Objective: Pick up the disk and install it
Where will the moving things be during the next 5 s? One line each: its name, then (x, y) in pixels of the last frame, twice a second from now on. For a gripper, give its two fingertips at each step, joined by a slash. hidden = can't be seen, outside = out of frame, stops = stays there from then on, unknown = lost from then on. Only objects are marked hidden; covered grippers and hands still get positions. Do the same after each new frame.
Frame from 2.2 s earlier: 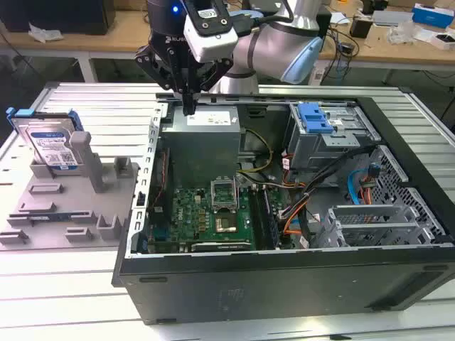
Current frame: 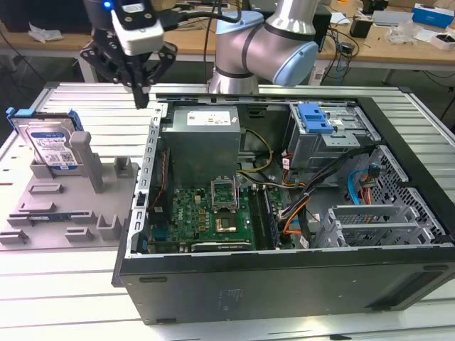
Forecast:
gripper: (143, 105)/(142, 105) (124, 102)/(124, 102) (107, 99)/(106, 99) (92, 97)/(91, 97) (76, 95)/(76, 95) (63, 93)/(63, 93) (53, 93)/(52, 93) stops

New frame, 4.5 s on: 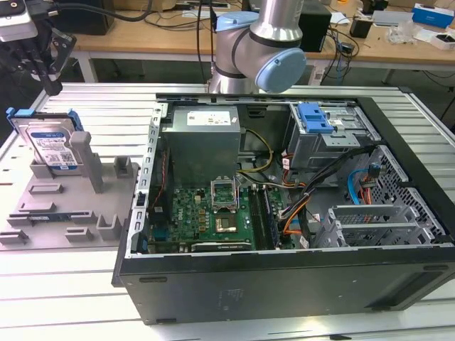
gripper: (52, 93)/(51, 93) (52, 93)/(51, 93) (51, 93)/(51, 93) (51, 93)/(50, 93) (50, 93)/(50, 93) (51, 94)/(51, 94) (52, 94)/(51, 94) (59, 92)/(43, 96) (63, 90)/(38, 97) stops

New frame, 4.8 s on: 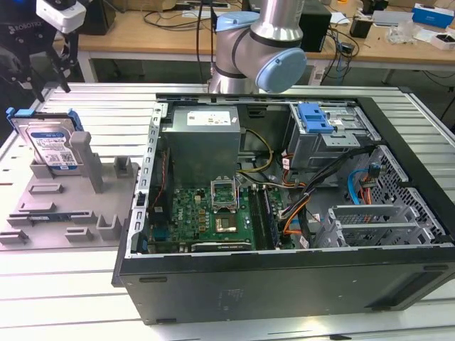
gripper: (62, 91)/(38, 99) (60, 91)/(39, 101) (59, 92)/(39, 102) (58, 92)/(40, 103) (56, 92)/(41, 104) (55, 92)/(42, 105) (54, 92)/(44, 105) (53, 93)/(44, 106) (55, 90)/(46, 102) (48, 91)/(39, 103) (46, 92)/(37, 104)

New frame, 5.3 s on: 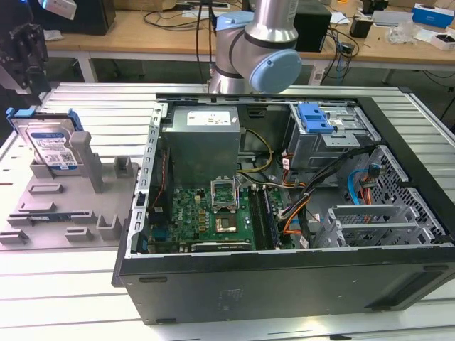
gripper: (42, 92)/(33, 104) (35, 93)/(25, 105) (33, 94)/(24, 106) (32, 95)/(23, 107) (31, 97)/(22, 109) (30, 99)/(21, 112) (29, 102)/(20, 114) (29, 105)/(21, 118) (30, 107)/(21, 120) (30, 109)/(22, 122) (31, 111)/(23, 124)

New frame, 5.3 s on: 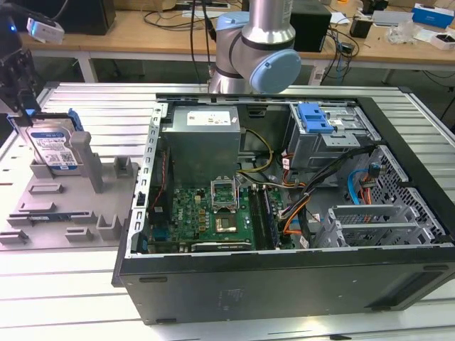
gripper: (31, 113)/(23, 126) (32, 115)/(24, 128) (33, 117)/(25, 130) (33, 119)/(26, 131) (34, 120)/(26, 133) (35, 122)/(28, 135) (36, 123)/(28, 136) stops

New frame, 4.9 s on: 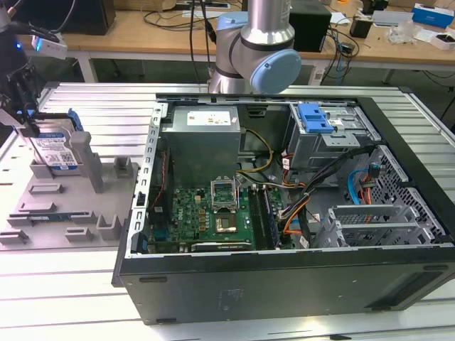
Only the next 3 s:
hard disk in blue caddy: (50, 141) (50, 142) (50, 142) (50, 142) (50, 141) (48, 137) (44, 127)
gripper: (35, 126)/(29, 136) (35, 126)/(29, 136) (34, 127)/(29, 136) (34, 128)/(29, 137) (34, 128)/(29, 137) (31, 123)/(26, 132) (25, 111)/(19, 120)

